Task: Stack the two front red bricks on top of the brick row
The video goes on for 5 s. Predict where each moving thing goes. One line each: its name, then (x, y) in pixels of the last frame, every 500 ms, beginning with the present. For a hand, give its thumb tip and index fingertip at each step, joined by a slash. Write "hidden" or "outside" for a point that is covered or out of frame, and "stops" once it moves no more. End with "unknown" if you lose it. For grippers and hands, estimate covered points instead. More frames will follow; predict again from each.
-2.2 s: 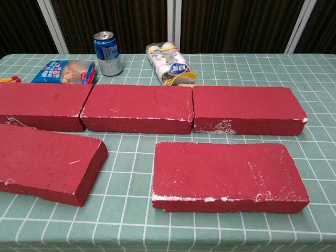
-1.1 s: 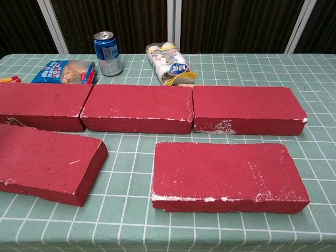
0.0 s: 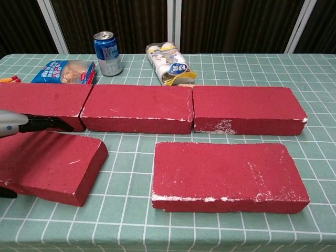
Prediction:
red brick: (33, 162) (33, 162) (33, 161) (34, 159) (33, 128) (43, 96) (57, 89) (67, 91) (75, 92) (77, 92) (79, 91)
left robot hand: (16, 196)/(73, 129) (23, 193)/(76, 130) (24, 192)/(75, 132) (24, 190)/(74, 131) (22, 159)/(71, 98) (37, 119)/(77, 68) (59, 107)/(89, 64) (75, 108)/(101, 67) (83, 108)/(107, 68) (85, 109)/(109, 69) (87, 108)/(111, 68)

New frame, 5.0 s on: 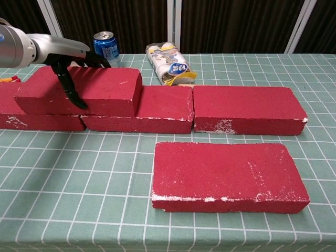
red brick with chipped white edge: (227, 177) (227, 177) (227, 177) (227, 177) (227, 177) (227, 177) (227, 177) (227, 177) (227, 177) (225, 159) (230, 98)
left robot hand: (87, 108)/(111, 68) (87, 109)/(112, 68) (87, 107)/(113, 64) (81, 97)/(107, 51) outside outside outside outside outside outside outside
right robot hand: outside outside outside outside outside (326, 159)/(275, 88) (281, 208)/(223, 132) (255, 208)/(208, 138) (247, 209)/(203, 139) (246, 190)/(206, 118) (251, 127)/(213, 58)

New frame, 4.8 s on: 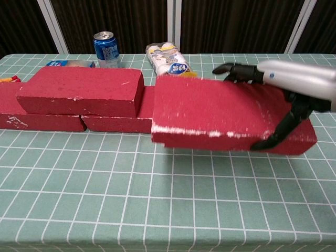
red brick with chipped white edge: (230, 115) (230, 74) (208, 80) (202, 89) (198, 91) (197, 92) (196, 93) stops
right robot hand: (251, 148)/(213, 72) (248, 98)/(212, 39) (226, 100)/(194, 49) (219, 108)/(189, 60) (214, 109)/(186, 62) (213, 110)/(185, 63) (212, 111)/(184, 64) (211, 111)/(183, 65) (209, 112)/(182, 66) (209, 112)/(181, 65) (229, 95)/(201, 39)

